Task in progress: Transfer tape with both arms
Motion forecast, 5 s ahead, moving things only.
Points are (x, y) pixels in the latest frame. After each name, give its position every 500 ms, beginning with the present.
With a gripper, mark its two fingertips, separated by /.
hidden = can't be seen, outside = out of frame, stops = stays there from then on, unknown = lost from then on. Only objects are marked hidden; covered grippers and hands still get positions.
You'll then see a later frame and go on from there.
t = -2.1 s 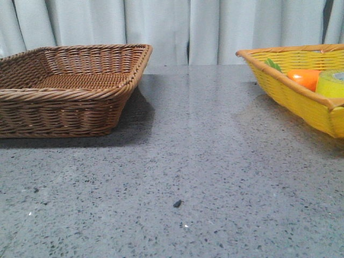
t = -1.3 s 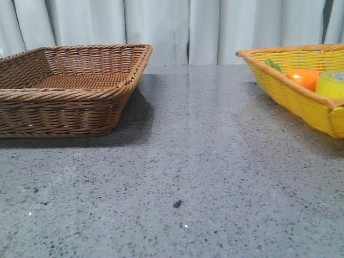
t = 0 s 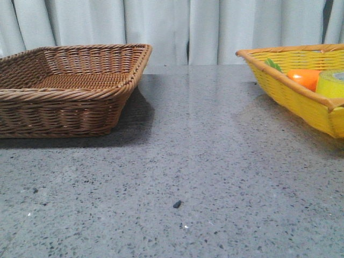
yellow tape roll: (340, 88) (340, 88) (340, 88) (340, 88) (340, 88) (341, 89) (335, 72) (316, 22) (259, 46) (219, 104) (212, 118)
robot's right gripper: outside outside outside outside outside (339, 103)/outside (343, 116)/outside (331, 26)/(339, 25) (220, 64)/(227, 64) (186, 113)/(203, 110) (217, 7)/(220, 7)

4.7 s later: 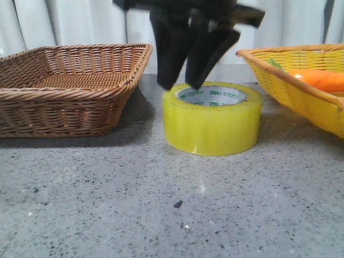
yellow tape roll: (212, 118) (212, 118) (212, 118) (212, 118) (207, 119) (210, 78) (94, 0) (89, 26) (85, 52) (81, 78) (81, 78)
robot's left gripper: outside outside (206, 34)/(249, 36) (243, 113)/(279, 130) (248, 137)/(264, 146) (256, 94)/(269, 99) (137, 12)/(147, 13) (123, 93)/(132, 95) (115, 74)/(129, 77) outside outside
robot's right gripper: (189, 93)/(207, 91) outside outside stops

